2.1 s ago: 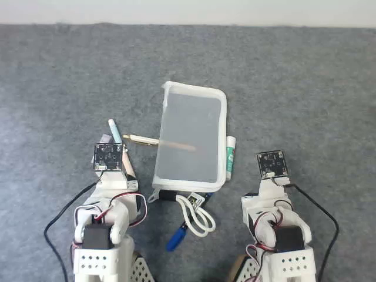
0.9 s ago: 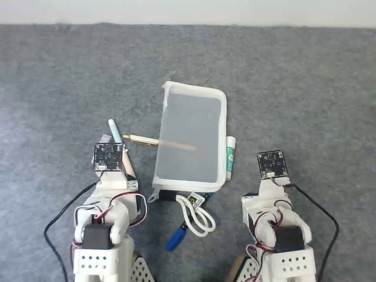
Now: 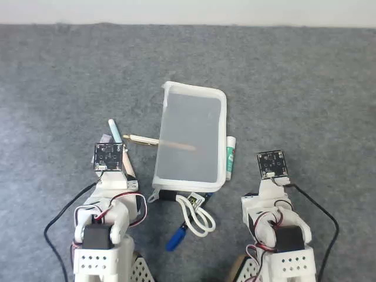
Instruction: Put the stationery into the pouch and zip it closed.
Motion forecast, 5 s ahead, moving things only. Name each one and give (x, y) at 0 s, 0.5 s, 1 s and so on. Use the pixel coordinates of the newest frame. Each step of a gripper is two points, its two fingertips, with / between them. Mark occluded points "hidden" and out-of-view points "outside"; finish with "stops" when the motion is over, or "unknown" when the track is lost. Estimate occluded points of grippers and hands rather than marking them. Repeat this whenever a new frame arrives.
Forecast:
left gripper: (116, 187)/(120, 187) (121, 187)/(125, 187) (121, 187)/(125, 187) (118, 187)/(122, 187) (107, 187)/(110, 187) (106, 187)/(110, 187) (106, 187)/(110, 187) (105, 187)/(109, 187) (99, 186)/(103, 186) stops
right gripper: (258, 193)/(261, 193) (258, 193)/(261, 193) (258, 193)/(261, 193) (260, 190)/(263, 190) (268, 174)/(272, 174) (269, 151)/(273, 151) (262, 150)/(267, 149) (237, 156)/(242, 153) (188, 179)/(192, 174) (169, 196)/(178, 184) (172, 204)/(183, 189)

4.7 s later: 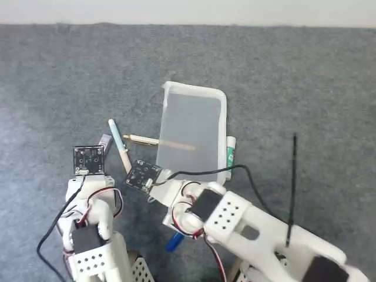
translucent white zipper pouch: (191, 137) (191, 137) (191, 137) (199, 139) (211, 138) (215, 137) (217, 137) (217, 137) (217, 136) (211, 124) (205, 112)
right gripper: (171, 203)/(182, 188) (173, 204)/(184, 190) (177, 201)/(182, 194) (195, 198)/(199, 194) (230, 195)/(234, 192) (242, 194)/(247, 191) (240, 195)/(250, 189) (226, 192)/(239, 182) (223, 192)/(236, 180) (217, 178)/(231, 167) (210, 166)/(227, 154)

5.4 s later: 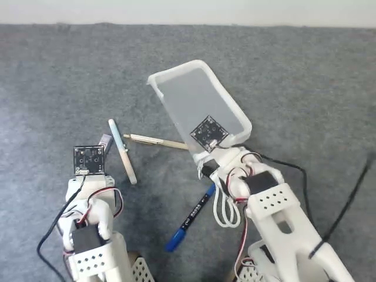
translucent white zipper pouch: (200, 109) (200, 109) (200, 109) (200, 109) (199, 107) (197, 96) (199, 94) (196, 107) (196, 112) (193, 117) (193, 118)
left gripper: (97, 185)/(100, 185) (97, 185)/(100, 185) (97, 185)/(100, 185) (97, 185)/(100, 185) (96, 181)/(103, 180) (92, 171)/(112, 166) (89, 170)/(119, 164) (76, 137)/(107, 130) (96, 132)/(139, 127) (126, 130)/(167, 133) (127, 129)/(168, 132)
right gripper: (209, 170)/(230, 157) (208, 174)/(227, 161) (208, 177)/(225, 165) (209, 178)/(221, 169) (211, 171)/(215, 168) (204, 146)/(208, 143) (198, 129)/(202, 126) (186, 142)/(190, 138) (184, 149)/(189, 146) (179, 162)/(183, 159) (178, 164)/(182, 160)

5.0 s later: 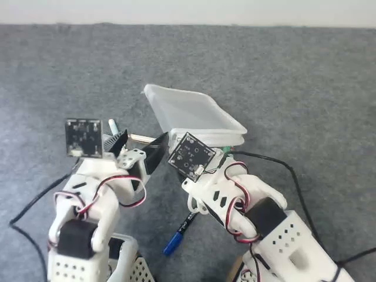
translucent white zipper pouch: (193, 118) (193, 118) (193, 118) (187, 117) (181, 117) (171, 117) (159, 114) (159, 113) (163, 113) (164, 114) (165, 115)
left gripper: (127, 129)/(168, 132) (135, 133)/(177, 140) (132, 135)/(174, 140) (134, 135)/(158, 138) (134, 135)/(143, 137) (125, 134)/(128, 135) (115, 133)/(119, 134) (115, 133)/(119, 134) (115, 133)/(119, 134) (117, 135)/(121, 136) (120, 139)/(124, 139)
right gripper: (178, 164)/(182, 160) (178, 164)/(182, 160) (178, 164)/(182, 160) (178, 164)/(182, 160) (178, 163)/(182, 159) (187, 155)/(191, 151) (207, 141)/(211, 138) (217, 132)/(222, 129) (229, 124)/(234, 122) (232, 122)/(237, 120) (229, 125)/(234, 122)

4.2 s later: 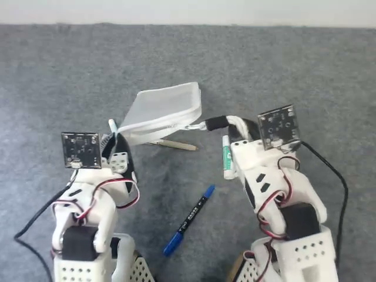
translucent white zipper pouch: (164, 113) (164, 114) (165, 116) (165, 118) (160, 117) (154, 117) (146, 119) (142, 121) (136, 122) stops
left gripper: (115, 133)/(119, 133) (118, 136)/(122, 137) (121, 140)/(125, 141) (125, 144)/(129, 145) (118, 141)/(122, 141) (113, 139)/(117, 139) (103, 139)/(107, 138) (99, 138)/(103, 138) (94, 139)/(98, 138) stops
right gripper: (233, 121)/(239, 119) (231, 123)/(236, 121) (228, 126)/(233, 123) (226, 128)/(231, 125) (223, 130)/(230, 126) (221, 132)/(236, 124) (218, 133)/(242, 120) (219, 133)/(246, 122) (217, 136)/(244, 125) (215, 139)/(240, 128) (215, 143)/(238, 133)

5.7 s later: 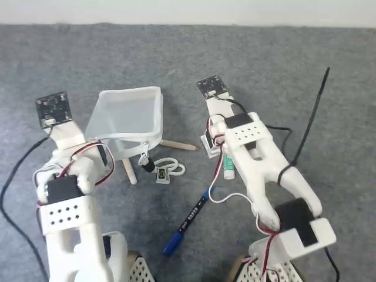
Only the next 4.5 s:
translucent white zipper pouch: (126, 122) (126, 122) (126, 122) (126, 122) (125, 121) (124, 119) (123, 115) (121, 111) (130, 107) (136, 104)
left gripper: (86, 140)/(90, 139) (86, 140)/(90, 139) (86, 140)/(90, 139) (86, 140)/(90, 139) (85, 140)/(89, 139) (83, 135)/(87, 134) (78, 125)/(82, 124) (73, 116)/(77, 115) (82, 106)/(86, 104) (89, 98)/(93, 97)
right gripper: (218, 150)/(239, 141) (219, 152)/(239, 144) (220, 152)/(234, 146) (219, 150)/(229, 146) (218, 150)/(227, 147) (218, 148)/(227, 145) (218, 148)/(228, 144) (219, 147)/(229, 143) (221, 145)/(230, 141) (222, 143)/(232, 139)

